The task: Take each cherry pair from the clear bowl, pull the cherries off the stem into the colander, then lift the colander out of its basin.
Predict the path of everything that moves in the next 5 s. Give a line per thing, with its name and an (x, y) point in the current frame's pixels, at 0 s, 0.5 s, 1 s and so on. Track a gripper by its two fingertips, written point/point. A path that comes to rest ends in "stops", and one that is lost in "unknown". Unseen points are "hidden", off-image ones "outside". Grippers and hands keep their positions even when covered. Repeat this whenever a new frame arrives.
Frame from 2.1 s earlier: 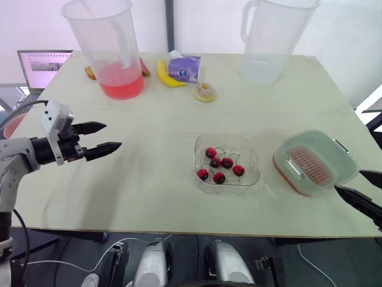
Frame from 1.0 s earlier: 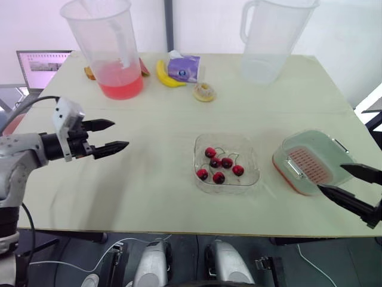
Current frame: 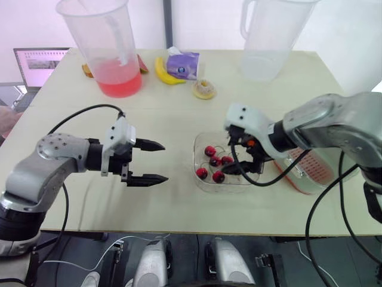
red cherry: (219, 178) (219, 178) (219, 178) (218, 178) (218, 167) (219, 155) (219, 145) (220, 143) (221, 143) stops
red cherry: (202, 174) (202, 174) (202, 175) (201, 177) (200, 167) (199, 157) (199, 149) (201, 148) (202, 148) (204, 147) (205, 148)
green forked cherry stem: (208, 167) (208, 167) (207, 168) (205, 168) (204, 156) (204, 145) (204, 136) (205, 135) (206, 136) stops
left gripper: (165, 149)/(168, 179) (167, 152)/(170, 182) (168, 150)/(172, 180) (171, 144)/(176, 174) (175, 133)/(181, 162) (180, 122)/(185, 150) (192, 119)/(198, 144) (202, 124)/(207, 141) (208, 129)/(210, 135) (209, 128)/(212, 136) (211, 127)/(214, 135)
right gripper: (229, 142)/(221, 170) (223, 154)/(219, 177) (220, 165)/(218, 184) (220, 173)/(219, 183) (220, 161)/(220, 169) (220, 149)/(221, 155) (221, 139)/(222, 146) (222, 137)/(223, 145) (222, 138)/(224, 146) (224, 137)/(226, 145) (225, 137)/(227, 145)

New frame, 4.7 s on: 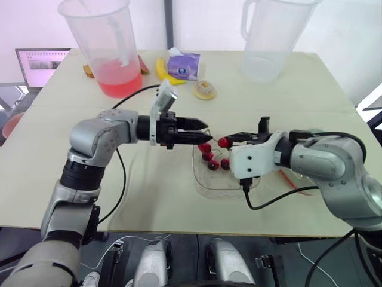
red cherry: (224, 142) (224, 143) (224, 143) (218, 145) (213, 148) (218, 153) (228, 158) (258, 162) (287, 166) (311, 169) hidden
red cherry: (205, 147) (206, 148) (205, 148) (199, 147) (195, 148) (196, 149) (197, 147) (198, 148) (200, 148) (201, 148) (205, 143)
green forked cherry stem: (209, 135) (209, 135) (209, 136) (203, 137) (199, 139) (202, 141) (204, 140) (205, 140) (207, 140) (208, 139) (211, 133)
left gripper: (208, 126)/(213, 138) (212, 128)/(215, 134) (215, 130)/(216, 131) (209, 132)/(210, 134) (206, 136)/(207, 138) (208, 137)/(209, 139) (209, 135)/(209, 136) (210, 134)/(210, 136) (211, 134)/(212, 136) (212, 133)/(213, 135) (215, 128)/(216, 130)
right gripper: (225, 137)/(227, 145) (225, 137)/(227, 145) (225, 138)/(227, 145) (224, 136)/(220, 153) (221, 136)/(212, 159) (217, 144)/(212, 161) (227, 152)/(223, 163) (255, 154)/(251, 165) (283, 157)/(279, 168) (295, 153)/(287, 166) (221, 138)/(205, 158)

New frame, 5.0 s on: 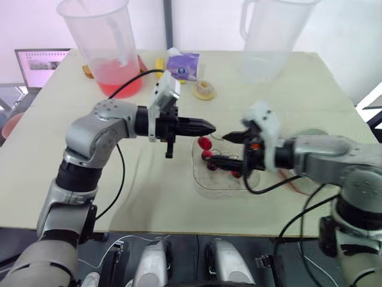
red cherry: (205, 143) (203, 143) (204, 145) (216, 153) (256, 157) (295, 161) (326, 166) (322, 176) (321, 180) stops
green forked cherry stem: (211, 133) (211, 133) (211, 134) (218, 138) (217, 138) (216, 138) (214, 137) (209, 134) (185, 140) (150, 151) (134, 156)
left gripper: (215, 128)/(216, 130) (215, 128)/(216, 130) (214, 128)/(215, 130) (214, 133)/(214, 135) (212, 134)/(213, 136) (210, 135)/(211, 136) (208, 135)/(209, 136) (203, 132)/(204, 133) (181, 138)/(181, 140) (146, 150)/(145, 153) (136, 144)/(139, 152)
right gripper: (221, 138)/(205, 158) (199, 132)/(186, 154) (203, 139)/(195, 148) (215, 146)/(205, 155) (254, 150)/(245, 157) (293, 154)/(285, 158) (324, 153)/(314, 156) (318, 132)/(295, 140) (289, 130)/(267, 146) (246, 140)/(234, 166) (231, 144)/(222, 174)

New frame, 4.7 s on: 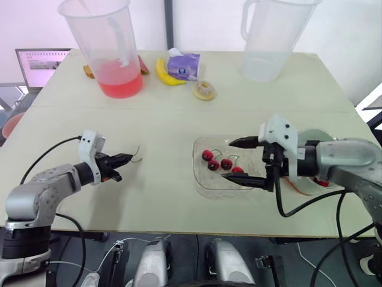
red cherry: (237, 172) (237, 172) (237, 172) (237, 172) (237, 172) (237, 172) (236, 171) (236, 170) (232, 146) (228, 151) (225, 155)
red cherry: (226, 164) (226, 164) (226, 164) (226, 164) (226, 164) (226, 164) (226, 164) (226, 164) (218, 141) (214, 147) (210, 154)
green forked cherry stem: (233, 160) (233, 160) (233, 160) (233, 160) hidden hidden hidden hidden (227, 130) (221, 137) (214, 143)
left gripper: (133, 155)/(131, 158) (139, 137)/(144, 148) (145, 118)/(156, 139) (168, 141)/(169, 173) (177, 139)/(177, 173) (181, 141)/(183, 174) (182, 141)/(185, 173) (183, 141)/(186, 173) (189, 124)/(194, 155) (199, 125)/(208, 149) (209, 127)/(222, 142)
right gripper: (229, 144)/(220, 175) (233, 144)/(223, 173) (238, 145)/(227, 172) (246, 148)/(235, 176) (237, 152)/(232, 173) (238, 158)/(237, 176) (237, 162)/(236, 175) (236, 166)/(235, 173) (233, 141)/(234, 149) (227, 145)/(230, 153) (221, 149)/(226, 156)

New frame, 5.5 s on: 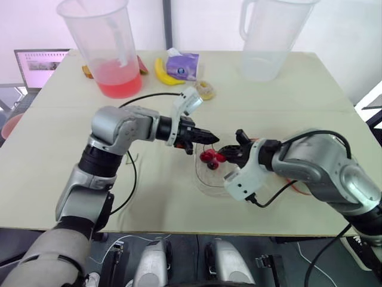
red cherry: (221, 157) (220, 156) (218, 147) (216, 136) (214, 130) (225, 135) (257, 145) (301, 153) hidden hidden hidden
red cherry: (206, 157) (204, 157) (202, 148) (198, 137) (197, 131) (195, 133) (194, 133) (195, 134) (198, 134) (201, 134) (204, 135)
green forked cherry stem: (209, 144) (209, 144) (205, 135) (202, 124) (199, 118) (200, 120) (201, 122) (202, 122) (205, 121) (208, 121) (210, 122)
left gripper: (217, 138)/(220, 141) (218, 139)/(220, 141) (216, 129)/(217, 131) (213, 117)/(214, 119) (212, 109)/(212, 111) (210, 111)/(210, 113) (208, 112)/(209, 114) (209, 113)/(209, 114) (212, 112)/(213, 114) (216, 111)/(216, 113) (218, 112)/(218, 114)
right gripper: (218, 151)/(224, 158) (217, 151)/(223, 158) (216, 142)/(216, 152) (216, 130)/(208, 145) (214, 124)/(203, 139) (225, 129)/(214, 142) (256, 141)/(246, 150) (298, 150)/(290, 156) (257, 139)/(246, 150) (216, 128)/(202, 143) (205, 128)/(191, 138)

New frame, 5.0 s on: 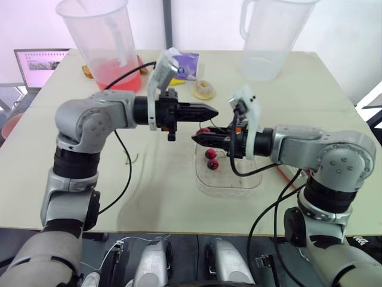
red cherry: (204, 135) (211, 148) (234, 152) (268, 150) (301, 148) hidden hidden hidden hidden hidden hidden
green forked cherry stem: (210, 122) (211, 122) (210, 124) (207, 127) (205, 129) (176, 138) (147, 146) (125, 153) (126, 154) hidden (127, 154)
left gripper: (218, 112)/(218, 114) (217, 111)/(218, 112) (216, 112)/(216, 114) (213, 116)/(213, 118) (210, 120)/(211, 121) (180, 128)/(180, 131) (150, 137)/(148, 140) (123, 143)/(124, 147) (110, 140)/(124, 142) (133, 130)/(145, 146) (166, 130)/(168, 160)
right gripper: (205, 128)/(191, 138) (213, 141)/(200, 150) (240, 142)/(228, 150) (278, 136)/(267, 141) (316, 129)/(306, 132) (292, 135)/(282, 148) (268, 141)/(258, 164) (248, 145)/(238, 176) (247, 145)/(236, 176) (248, 142)/(235, 171) (231, 145)/(219, 171)

